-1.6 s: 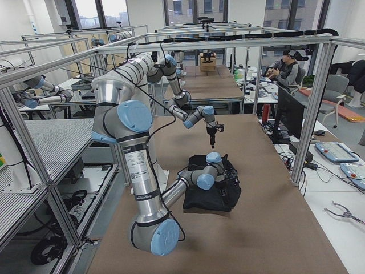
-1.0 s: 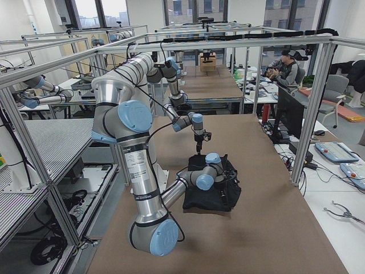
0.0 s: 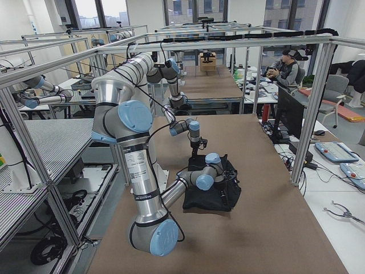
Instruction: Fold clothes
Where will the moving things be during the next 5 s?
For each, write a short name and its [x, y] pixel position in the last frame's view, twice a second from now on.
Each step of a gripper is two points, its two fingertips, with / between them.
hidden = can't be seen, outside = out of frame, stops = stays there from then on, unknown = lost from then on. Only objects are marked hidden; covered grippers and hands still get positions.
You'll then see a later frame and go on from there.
black T-shirt: [211, 183] [211, 183] [210, 183] [218, 181] [228, 179] [235, 178] [237, 179] stops
left gripper: [226, 205]/[225, 201] [226, 205]/[225, 201] [226, 205]/[225, 201] [226, 205]/[225, 201] [226, 205]/[225, 201] [226, 205]/[225, 201] [225, 204]/[223, 200] [224, 204]/[222, 200] [220, 203]/[218, 199] [214, 202]/[212, 199] [209, 200]/[208, 197]
right gripper: [193, 158]/[193, 156] [193, 157]/[193, 155] [193, 156]/[193, 155] [209, 155]/[209, 154] [229, 154]/[229, 153] [246, 154]/[245, 152] [252, 154]/[251, 152] [259, 154]/[258, 151] stops

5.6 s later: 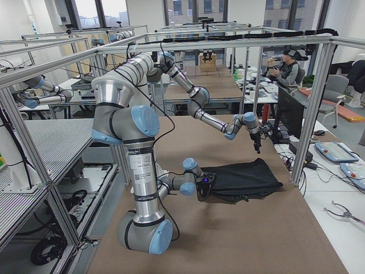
black T-shirt: [238, 180] [232, 182] [230, 182] stops
left gripper: [203, 196]/[202, 195] [192, 192]/[192, 191] [197, 190]/[196, 188] [200, 188]/[199, 184] [200, 184]/[198, 181] [196, 185]/[195, 181] [193, 185]/[193, 182] [193, 185]/[193, 182] [193, 184]/[192, 182] [192, 187]/[192, 185] [194, 191]/[193, 190]

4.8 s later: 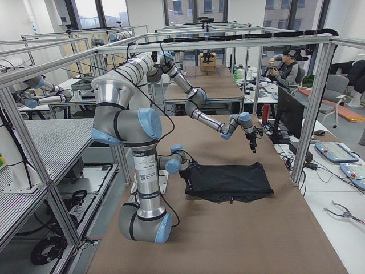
left gripper: [192, 191]/[191, 190] [196, 191]/[195, 189] [201, 192]/[200, 188] [212, 194]/[211, 191] [225, 198]/[224, 194] [235, 199]/[233, 195] [241, 200]/[239, 196] [232, 198]/[230, 194] [220, 195]/[216, 191] [209, 192]/[205, 189] [209, 192]/[204, 189]
right gripper: [255, 153]/[254, 151] [255, 153]/[254, 151] [255, 153]/[254, 151] [255, 153]/[254, 151] [255, 153]/[254, 151] [255, 153]/[253, 151] [254, 153]/[253, 151] [238, 154]/[238, 152] [218, 154]/[218, 152] [200, 155]/[201, 153] [192, 160]/[194, 158]

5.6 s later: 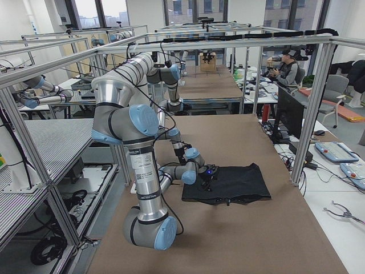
left gripper: [209, 192]/[204, 189] [209, 192]/[204, 189] [209, 192]/[204, 189] [208, 193]/[204, 189] [208, 193]/[204, 189] [203, 196]/[198, 193] [195, 199]/[190, 195] [188, 197]/[183, 194] [182, 195]/[177, 192] [182, 197]/[177, 193] [183, 198]/[179, 194]

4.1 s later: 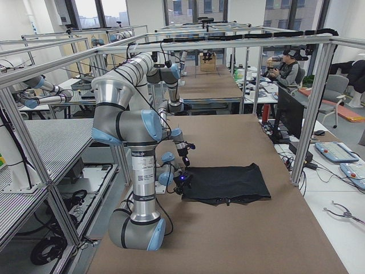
left gripper: [181, 195]/[176, 192] [182, 197]/[177, 193] [183, 198]/[179, 194] [184, 199]/[180, 196] [183, 199]/[181, 197] [182, 198]/[181, 197] [182, 197]/[181, 196] [182, 194]/[181, 192] [183, 189]/[181, 188] [183, 181]/[182, 180] [192, 177]/[190, 175]
right gripper: [187, 167]/[189, 166] [187, 167]/[189, 166] [187, 167]/[189, 166] [187, 167]/[189, 166] [188, 167]/[189, 166] [188, 167]/[189, 166] [188, 167]/[189, 166] [188, 166]/[189, 165] [188, 165]/[190, 164] [191, 157]/[192, 156] [199, 153]/[200, 151]

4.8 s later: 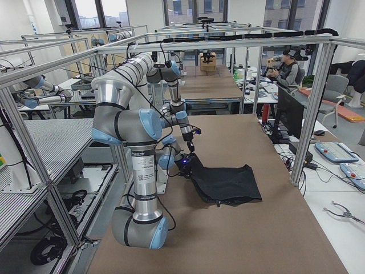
black T-shirt: [224, 183] [228, 183] [232, 183] [237, 183] [239, 184] stops
left gripper: [184, 176]/[182, 175] [202, 177]/[200, 176] [220, 178]/[219, 176] [239, 179]/[238, 177] [247, 184]/[245, 182] [248, 186]/[246, 184] [246, 185]/[244, 182] [245, 184]/[242, 181] [256, 206]/[254, 201] [270, 232]/[268, 226] outside
right gripper: [192, 152]/[193, 151] [207, 153]/[208, 152] [222, 153]/[223, 152] [237, 154]/[238, 152] [247, 157]/[248, 156] [249, 157]/[250, 156] [248, 155]/[250, 153] [247, 152]/[249, 151] [241, 139]/[241, 137] [233, 122]/[232, 120] [224, 112]/[224, 110]

